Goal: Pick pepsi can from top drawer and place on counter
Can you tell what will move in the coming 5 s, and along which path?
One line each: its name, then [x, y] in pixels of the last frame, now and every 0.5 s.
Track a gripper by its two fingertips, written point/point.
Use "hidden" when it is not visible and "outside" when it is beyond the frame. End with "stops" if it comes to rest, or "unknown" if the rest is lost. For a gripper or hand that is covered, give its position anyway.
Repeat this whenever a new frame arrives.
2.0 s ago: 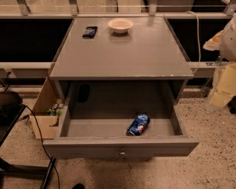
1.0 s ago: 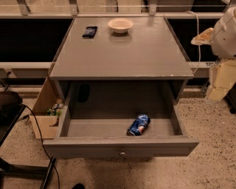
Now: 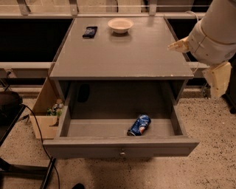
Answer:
robot gripper with yellow fingers: [168, 48]/[215, 99] [161, 51]/[209, 99] [153, 58]/[205, 99] [149, 65]/[200, 101] [149, 70]/[197, 104] [147, 78]/[193, 111] [145, 78]/[191, 111] [139, 86]/[183, 116] [132, 93]/[175, 121] [126, 101]/[167, 127] [122, 108]/[163, 133]

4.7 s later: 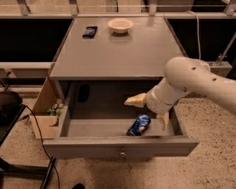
robot gripper with yellow fingers: [125, 103]/[164, 130] [121, 110]/[162, 134] [121, 112]/[162, 136] [121, 112]/[162, 136] [123, 110]/[163, 133] [125, 106]/[163, 130] [125, 105]/[162, 129] [123, 106]/[159, 130] [121, 109]/[156, 132] [124, 114]/[152, 131] [127, 118]/[148, 130]

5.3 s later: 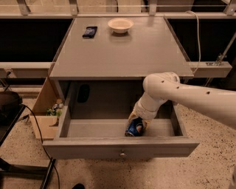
blue pepsi can: [136, 126] [137, 126] [137, 126] [138, 123] [139, 117] [140, 115] [140, 114] [140, 111] [141, 108] [141, 103] [142, 99]
robot gripper with yellow fingers: [129, 121]/[145, 129] [130, 121]/[145, 130] [130, 121]/[145, 130] [132, 116]/[146, 127] [135, 110]/[146, 123] [137, 108]/[147, 122] [138, 108]/[147, 122] [139, 105]/[147, 120] [140, 102]/[146, 117] [141, 97]/[146, 114] [141, 93]/[146, 110]

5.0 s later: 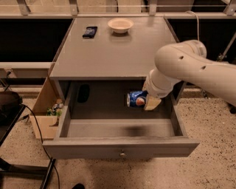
blue pepsi can: [142, 99] [140, 88] [139, 78] [138, 61] [135, 54] [134, 52] [137, 52] [135, 55] [135, 58] [136, 62] [136, 63]
robot gripper with yellow fingers: [141, 93]/[146, 110] [142, 83]/[145, 99] [142, 72]/[145, 88] [140, 56]/[143, 72] [138, 50]/[140, 65] [137, 48]/[139, 63] [138, 48]/[140, 63] [137, 50]/[139, 66] [137, 53]/[139, 68] [138, 56]/[140, 71] [139, 57]/[140, 72]

